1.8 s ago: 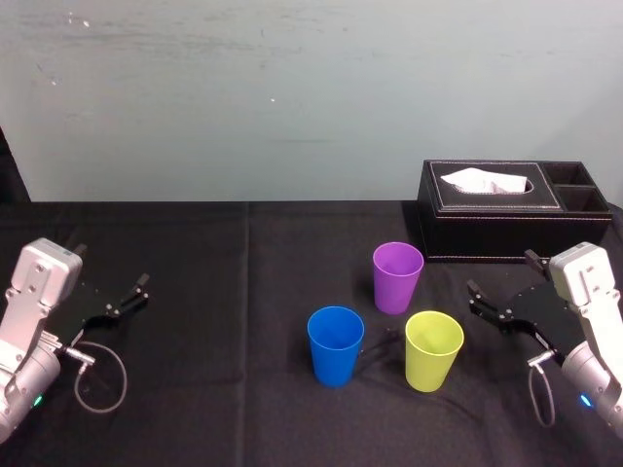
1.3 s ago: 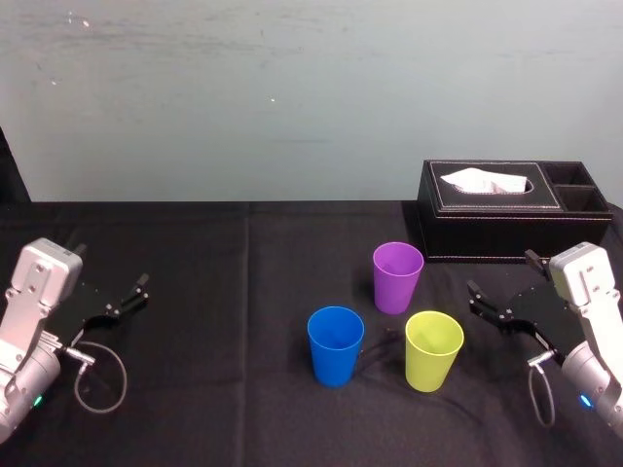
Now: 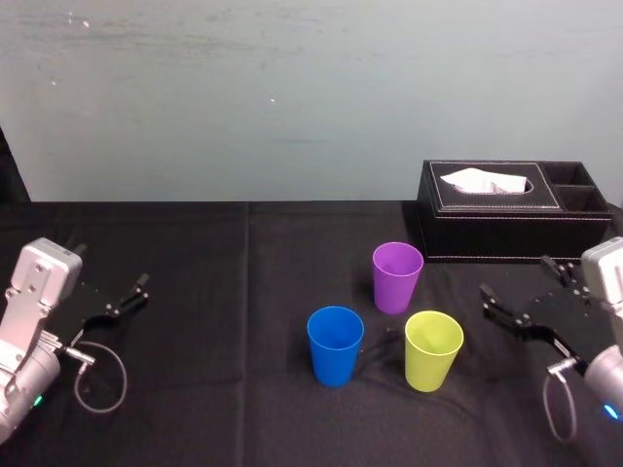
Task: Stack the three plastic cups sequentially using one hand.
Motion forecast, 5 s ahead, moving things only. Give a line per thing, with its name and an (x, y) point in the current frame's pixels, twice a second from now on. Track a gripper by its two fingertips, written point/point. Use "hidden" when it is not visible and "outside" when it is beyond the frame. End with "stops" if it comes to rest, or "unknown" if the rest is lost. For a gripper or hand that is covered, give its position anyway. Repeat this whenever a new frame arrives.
lime green plastic cup: (432, 350) (432, 350) (432, 350) (432, 350) (432, 350) (432, 350) (432, 350) (433, 350) (433, 348) (434, 347) (431, 322)
robot's right gripper: (484, 285)/(540, 260) (484, 360)/(539, 335) (436, 403)/(488, 375) (418, 385)/(468, 357) (418, 375)/(470, 351) (416, 369)/(469, 348) (407, 361)/(459, 340) (403, 361)/(454, 341) (404, 361)/(452, 342) (409, 358)/(445, 344) (408, 336)/(445, 316)

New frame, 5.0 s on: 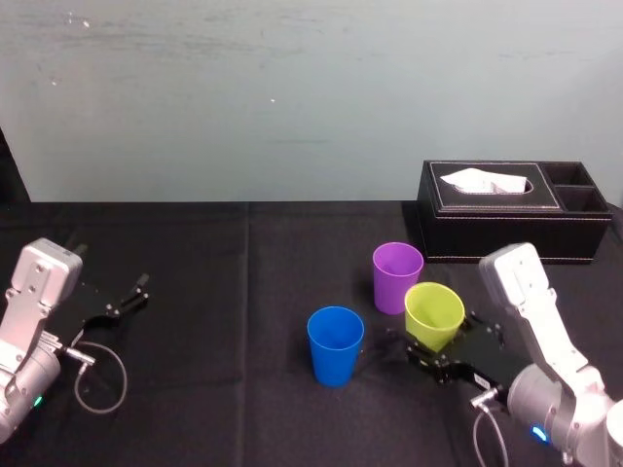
lime green plastic cup: (431, 322) (397, 276) (351, 261) (344, 275) (337, 289) (335, 292) (334, 297) (336, 303) (336, 307) (335, 328) (335, 339)
robot's right gripper: (408, 336)/(445, 316) (372, 277)/(407, 257) (328, 275)/(361, 254) (314, 293)/(347, 272) (313, 304)/(346, 282) (312, 310)/(344, 287) (312, 313)/(345, 290) (314, 321)/(346, 298) (315, 326)/(347, 302) (310, 329)/(353, 298) (309, 330)/(354, 297)

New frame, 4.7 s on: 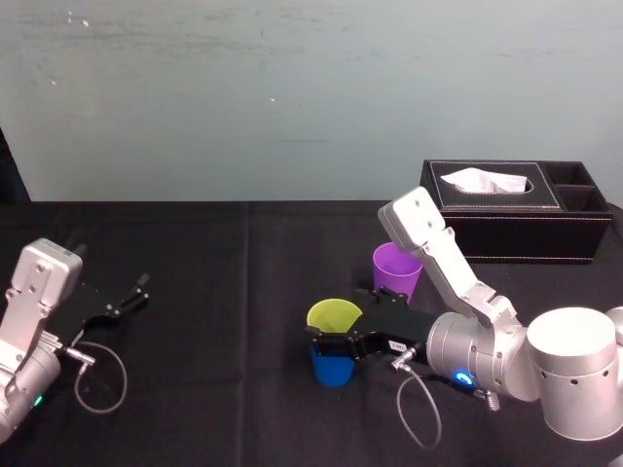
robot's right gripper: (309, 331)/(354, 297) (310, 325)/(356, 292) (329, 284)/(379, 251) (366, 282)/(420, 253) (391, 293)/(445, 266) (404, 300)/(458, 276) (400, 314)/(452, 291) (390, 311)/(440, 291) (386, 306)/(436, 289) (383, 301)/(432, 285) (379, 294)/(427, 278)

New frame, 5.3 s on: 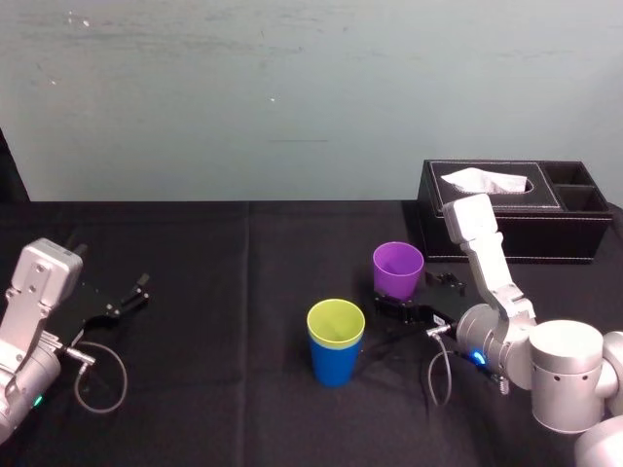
purple plastic cup: (396, 277) (396, 277) (396, 277) (396, 277) (398, 275) (396, 258) (388, 241) (370, 235) (346, 270) (341, 284) (340, 287)
robot's right gripper: (378, 292)/(426, 277) (372, 290)/(420, 275) (371, 286)/(419, 272) (371, 286)/(419, 273) (378, 284)/(411, 275) (376, 277)/(410, 264) (373, 246)/(409, 229) (346, 251)/(383, 229) (323, 289)/(358, 266) (320, 302)/(355, 278) (317, 303)/(351, 281)

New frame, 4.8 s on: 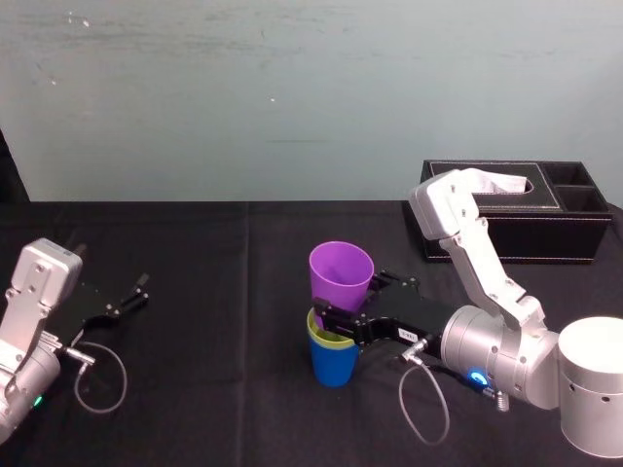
purple plastic cup: (340, 285) (341, 288) (341, 291) (339, 296) (334, 302) (334, 302) (335, 314) (335, 332) stops
robot's right gripper: (318, 301)/(352, 278) (319, 305)/(354, 282) (321, 306)/(355, 284) (319, 311)/(353, 289) (312, 321)/(346, 299) (313, 319)/(347, 297) (313, 319)/(348, 296) (307, 324)/(355, 293) (307, 321)/(355, 289) (330, 267)/(384, 241) (400, 245)/(459, 229)

